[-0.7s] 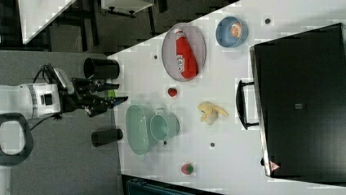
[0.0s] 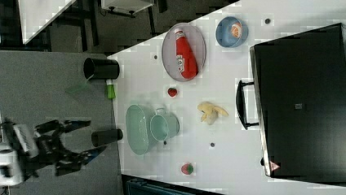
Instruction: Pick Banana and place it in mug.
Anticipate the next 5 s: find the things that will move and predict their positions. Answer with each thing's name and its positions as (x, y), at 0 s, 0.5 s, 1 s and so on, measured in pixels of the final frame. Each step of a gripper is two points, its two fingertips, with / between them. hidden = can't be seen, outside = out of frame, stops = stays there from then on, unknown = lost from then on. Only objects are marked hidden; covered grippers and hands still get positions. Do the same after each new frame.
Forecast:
yellow peeled toy banana: (212, 112) (212, 112) (212, 112) (212, 112) (212, 112) (211, 112) (198, 114) (181, 118) (159, 126) (137, 134) (130, 137)
robot gripper: (91, 123)/(106, 147) (149, 127)/(163, 146) (184, 121)/(199, 134) (194, 111)/(209, 118) (213, 113)/(222, 118) (212, 112)/(218, 114) (196, 115)/(203, 116) (177, 120)/(184, 121) (154, 128)/(162, 129) (132, 135)/(139, 136) (122, 137)/(130, 140)

